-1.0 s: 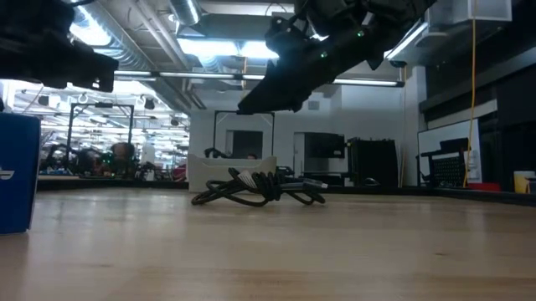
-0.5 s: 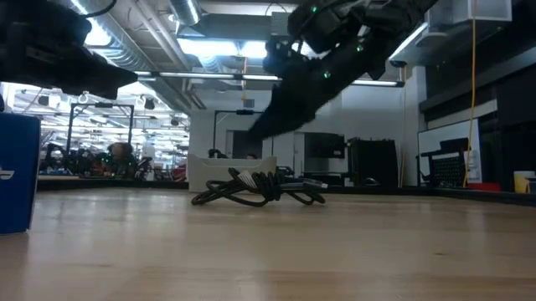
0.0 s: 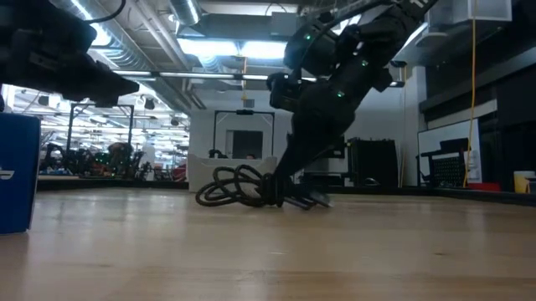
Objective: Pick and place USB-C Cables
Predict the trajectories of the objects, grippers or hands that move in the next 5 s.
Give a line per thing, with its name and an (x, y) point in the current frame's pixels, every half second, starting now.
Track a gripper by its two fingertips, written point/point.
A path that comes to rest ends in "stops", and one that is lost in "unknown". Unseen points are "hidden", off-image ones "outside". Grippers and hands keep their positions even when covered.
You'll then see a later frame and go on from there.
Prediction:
coiled black USB-C cable: (261, 187) (247, 168) (232, 148) (231, 124) (239, 95) (233, 124) (228, 152) (226, 164) stops
robot's right gripper: (278, 179)/(276, 183) (296, 210)/(293, 214) (258, 185)/(258, 186) (223, 103)/(224, 102) (243, 101)/(244, 102) (240, 124)/(245, 125) (241, 113)/(250, 118) (271, 106)/(284, 115) (307, 71)/(311, 85) (385, 28)/(375, 58) (422, 32)/(398, 62)

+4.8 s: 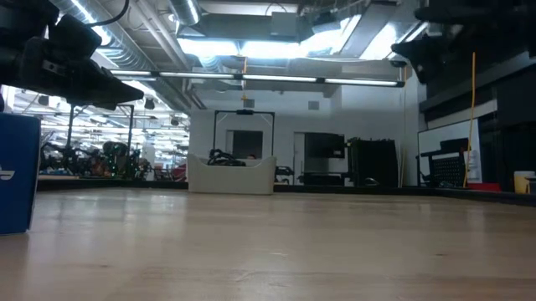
robot's right gripper: (412, 14)/(390, 46) (420, 55)/(400, 81) (412, 63)/(396, 86) (414, 75)/(397, 95) (421, 92)/(404, 111) (431, 88)/(413, 107) (443, 73)/(419, 92) (451, 68)/(425, 94) (457, 37)/(428, 66) (456, 37)/(428, 67) (449, 55)/(423, 72)

